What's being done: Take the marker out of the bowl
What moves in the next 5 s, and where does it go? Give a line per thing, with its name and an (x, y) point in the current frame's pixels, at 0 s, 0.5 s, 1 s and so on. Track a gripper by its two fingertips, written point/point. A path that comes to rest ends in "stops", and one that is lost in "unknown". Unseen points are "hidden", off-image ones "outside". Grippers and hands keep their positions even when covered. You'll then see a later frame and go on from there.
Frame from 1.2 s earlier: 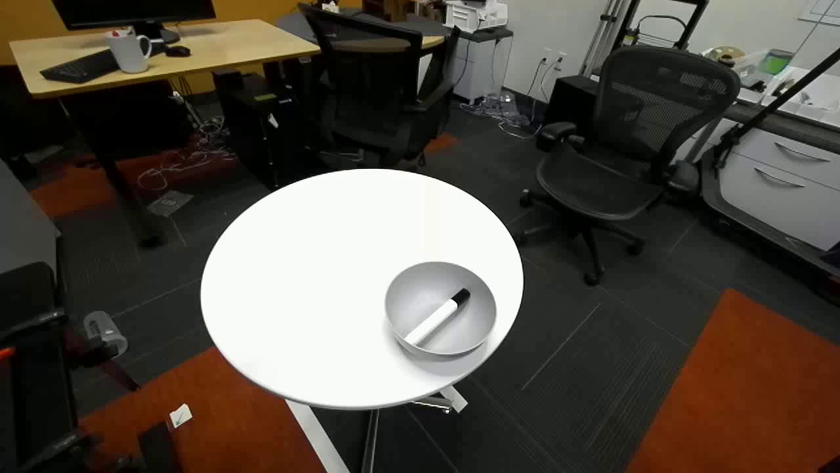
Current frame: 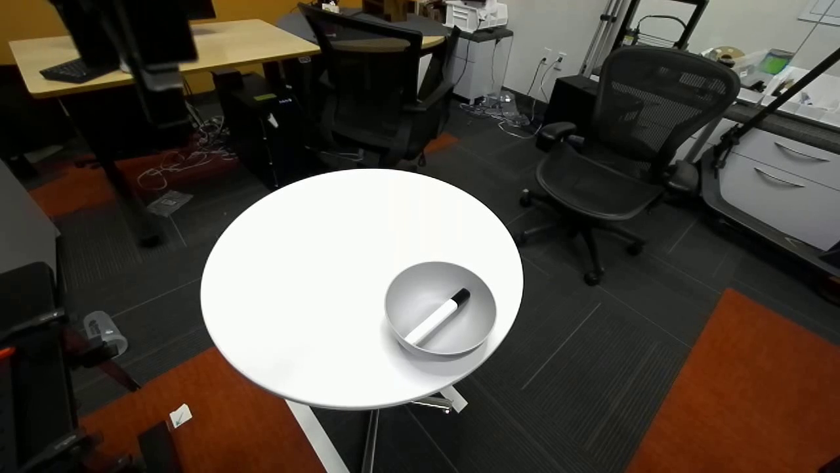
white marker with black cap: (437, 317) (437, 317) (437, 317) (437, 317) (437, 317) (437, 317) (437, 317) (437, 317) (443, 311) (431, 273) (366, 188)
gripper: (179, 118)/(114, 68) (328, 206)/(266, 166) (393, 257)/(338, 224) (428, 277)/(378, 246) (451, 304)/(404, 271) (451, 323)/(406, 290) (455, 331)/(411, 299) (454, 330)/(421, 307) (443, 326)/(433, 319) (460, 287)/(449, 280) (386, 198)/(375, 193)

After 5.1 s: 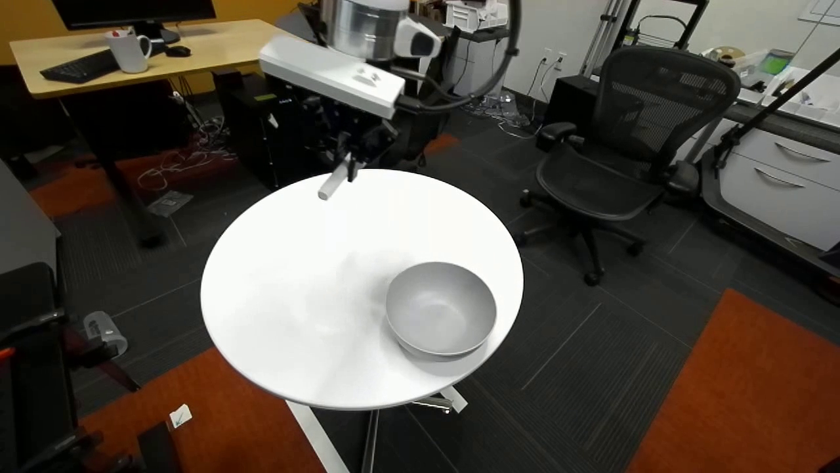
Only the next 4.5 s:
white marker with black cap: (349, 166) (304, 192) (297, 233) (307, 257) (315, 264) (326, 268) (325, 282) (328, 294) stops
gripper: (355, 179)/(343, 175) (286, 190)/(273, 185) (311, 241)/(300, 236) (317, 268)/(307, 261) (326, 265)/(316, 259) (333, 273)/(323, 267) (329, 288)/(320, 282) (348, 285)/(318, 268) (380, 226)/(329, 207) unknown

